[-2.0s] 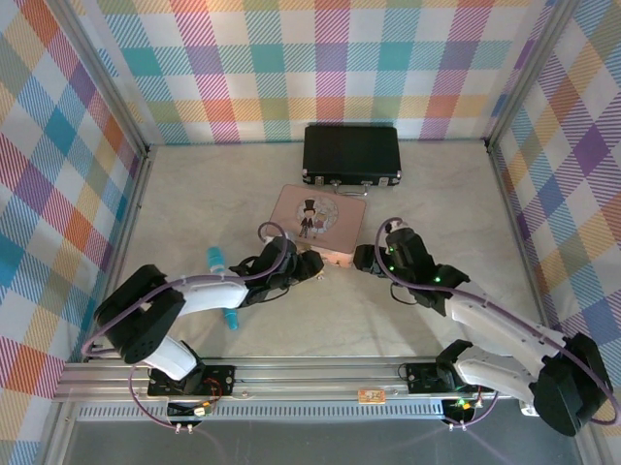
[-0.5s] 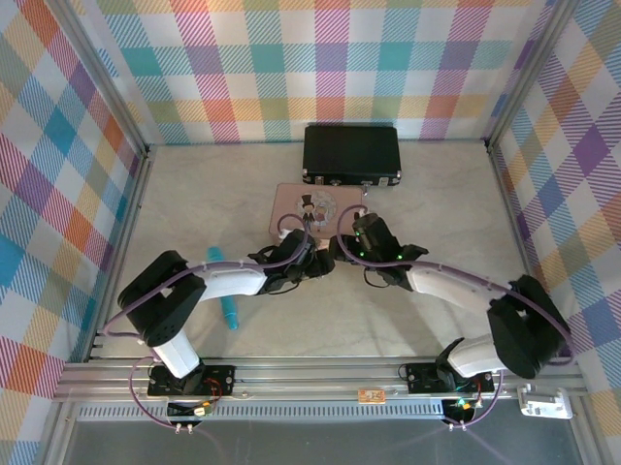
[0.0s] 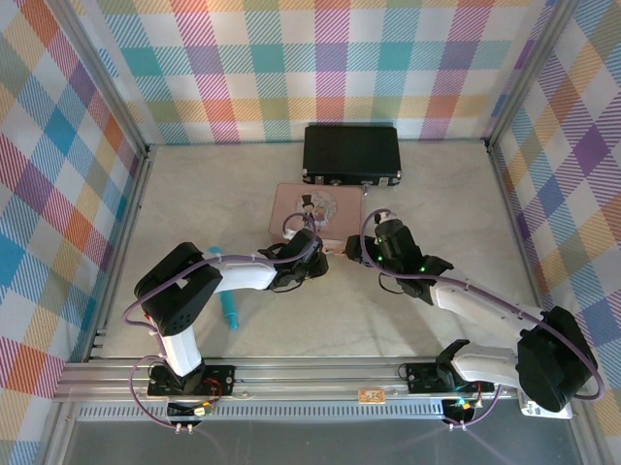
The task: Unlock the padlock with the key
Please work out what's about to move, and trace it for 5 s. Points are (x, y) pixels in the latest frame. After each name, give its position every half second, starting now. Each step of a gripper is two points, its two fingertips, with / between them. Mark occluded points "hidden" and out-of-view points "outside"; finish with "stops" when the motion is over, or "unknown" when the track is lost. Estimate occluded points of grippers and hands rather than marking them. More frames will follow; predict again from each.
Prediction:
pink tin box: (315, 218) (312, 220) (312, 226) (310, 215) (309, 209) (307, 208) (303, 205) (294, 202) (295, 207) (297, 212) (305, 221)
brass padlock: hidden hidden (323, 269) hidden hidden hidden hidden (313, 229) (309, 228) (314, 237) (319, 262)
robot's left gripper: (312, 266)/(323, 264) (316, 265)/(319, 264) (323, 268)/(326, 267) (331, 257)/(332, 255) (334, 251)/(335, 248) (333, 250)/(334, 248) (328, 251)/(329, 249) (315, 232)/(316, 231) (317, 230)/(317, 229) (321, 244)/(322, 243) (322, 264)/(324, 262)
robot's right gripper: (350, 243)/(367, 245) (350, 244)/(367, 247) (349, 267)/(360, 270) (334, 265)/(339, 269) (333, 262)/(335, 265) (335, 258)/(337, 260) (332, 260)/(332, 260) (320, 240)/(320, 241) (324, 237)/(324, 238) (328, 242)/(328, 252) (347, 232)/(354, 244)

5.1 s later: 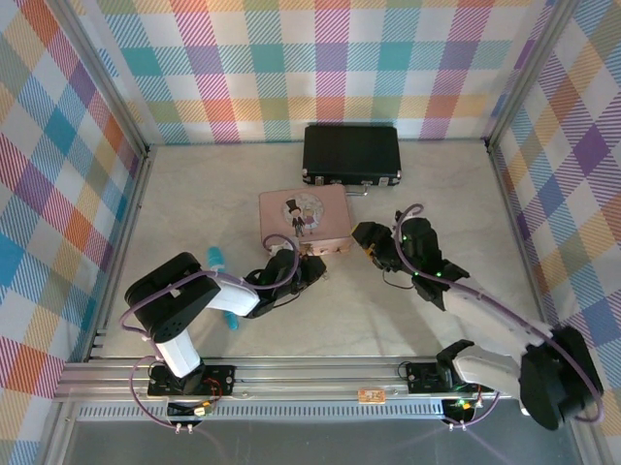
brass padlock: (319, 265) (315, 266) hidden hidden hidden hidden hidden hidden (307, 268) stops
small metal key: (326, 277) (320, 283) hidden hidden hidden hidden hidden hidden (308, 282) stops
robot's left gripper: (322, 265)/(324, 264) (313, 272)/(322, 268) (283, 257)/(302, 247) (252, 254)/(268, 239) (241, 248)/(256, 233) (241, 249)/(255, 233) (240, 249)/(255, 234) (247, 247)/(261, 236) (265, 261)/(279, 253) (296, 264)/(305, 260) (305, 260)/(308, 258)
robot's right gripper: (352, 231)/(361, 243) (356, 249)/(375, 253) (321, 268)/(340, 261) (293, 277)/(309, 267) (310, 283)/(322, 275) (312, 280)/(319, 275) (315, 277)/(317, 277) (310, 282)/(321, 278) (310, 262)/(325, 257) (333, 253)/(350, 251) (345, 246)/(362, 246)

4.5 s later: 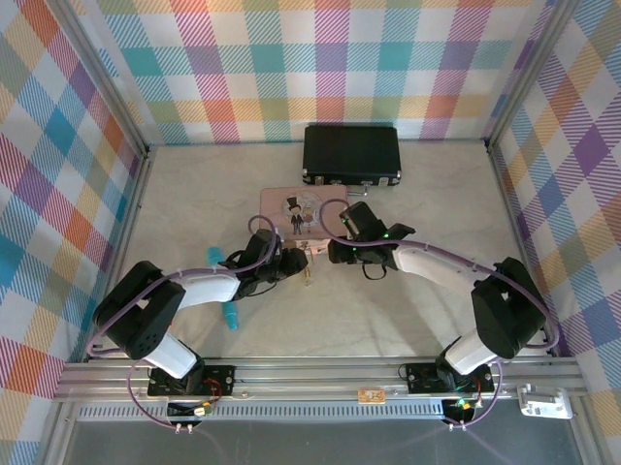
pink tin box: (305, 221) (305, 221) (305, 221) (304, 221) (297, 220) (292, 219) (289, 220) stops
small metal key: (308, 282) (308, 282) (308, 283) (309, 283) (307, 278) (301, 269) (293, 260) (284, 256) (293, 258) (306, 261) (366, 280)
robot's left gripper: (297, 263)/(305, 259) (305, 260)/(308, 259) (306, 259)/(308, 258) (305, 260)/(306, 260) (297, 257)/(298, 257) (288, 252)/(288, 252) (272, 250)/(273, 249) (262, 246)/(262, 246) (250, 233)/(251, 233) (305, 236)/(305, 235) (368, 259)/(368, 259)
robot's right gripper: (335, 252)/(352, 250) (345, 246)/(362, 246) (344, 238)/(361, 237) (343, 228)/(363, 229) (337, 223)/(353, 227) (338, 226)/(349, 232) (337, 228)/(352, 236) (334, 222)/(351, 230) (334, 223)/(363, 231) (375, 225)/(407, 229) (433, 228)/(464, 245)

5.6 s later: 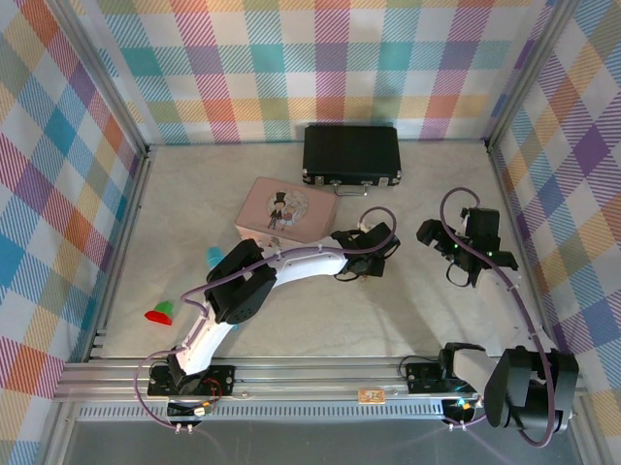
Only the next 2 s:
robot's left gripper: (364, 260)/(374, 262) (327, 232)/(353, 233) (201, 212)/(235, 198) (162, 241)/(195, 226) (181, 236)/(214, 228)
robot's right gripper: (425, 232)/(453, 249) (426, 228)/(455, 242) (417, 228)/(449, 233) (411, 225)/(443, 226) (411, 224)/(444, 226)

